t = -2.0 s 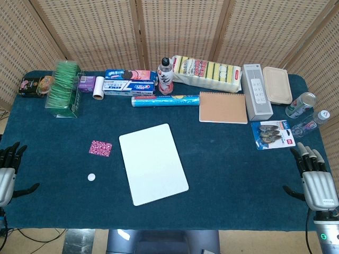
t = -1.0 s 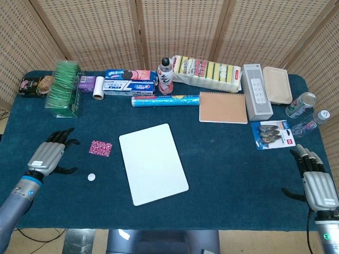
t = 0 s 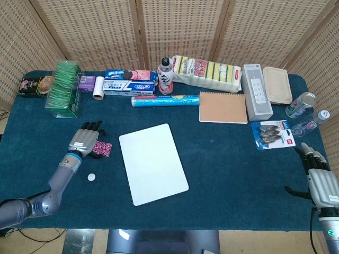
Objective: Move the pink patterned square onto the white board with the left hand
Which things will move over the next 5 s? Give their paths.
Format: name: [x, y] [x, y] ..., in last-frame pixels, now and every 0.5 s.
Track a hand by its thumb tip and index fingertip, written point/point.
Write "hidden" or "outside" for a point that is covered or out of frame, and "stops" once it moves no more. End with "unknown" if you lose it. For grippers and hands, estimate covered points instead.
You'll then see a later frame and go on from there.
left robot hand: [102, 156]/[105, 135] [100, 159]/[105, 139] [99, 159]/[103, 139] [99, 159]/[104, 139] [99, 159]/[103, 139] [99, 158]/[102, 140] [98, 158]/[100, 140] stops

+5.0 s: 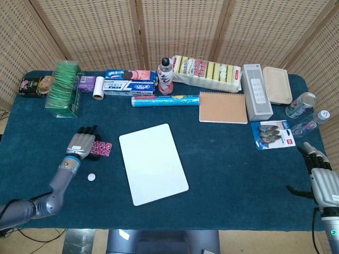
pink patterned card: [101, 148] [101, 148] [103, 147] [113, 147] [141, 153] [150, 155] stops
left robot hand: [99, 156]/[99, 140] [98, 156]/[99, 140] [100, 154]/[102, 139] [109, 153]/[111, 140] [137, 158]/[139, 146] [147, 160]/[148, 148] [142, 161]/[146, 137] [113, 171]/[120, 143] [95, 181]/[100, 159] [94, 183]/[97, 166] [93, 184]/[94, 170]

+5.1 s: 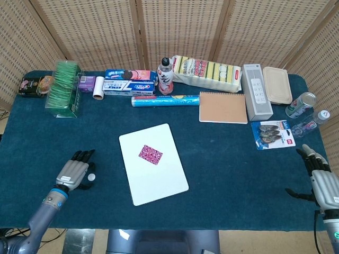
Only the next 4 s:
small white round magnet: [92, 177] [91, 177] [93, 175] [111, 165] [137, 157] [147, 155] stops
left robot hand: [93, 184]/[94, 171] [94, 182]/[94, 172] [95, 180]/[95, 170] [112, 170]/[113, 159] [138, 162]/[140, 152] [149, 159]/[149, 149] [149, 158]/[150, 143] [143, 158]/[149, 131] [136, 158]/[144, 124]
right robot hand: [286, 188]/[296, 149] [286, 188]/[296, 149] [285, 188]/[296, 149] [285, 189]/[295, 150] [287, 188]/[299, 148] stops

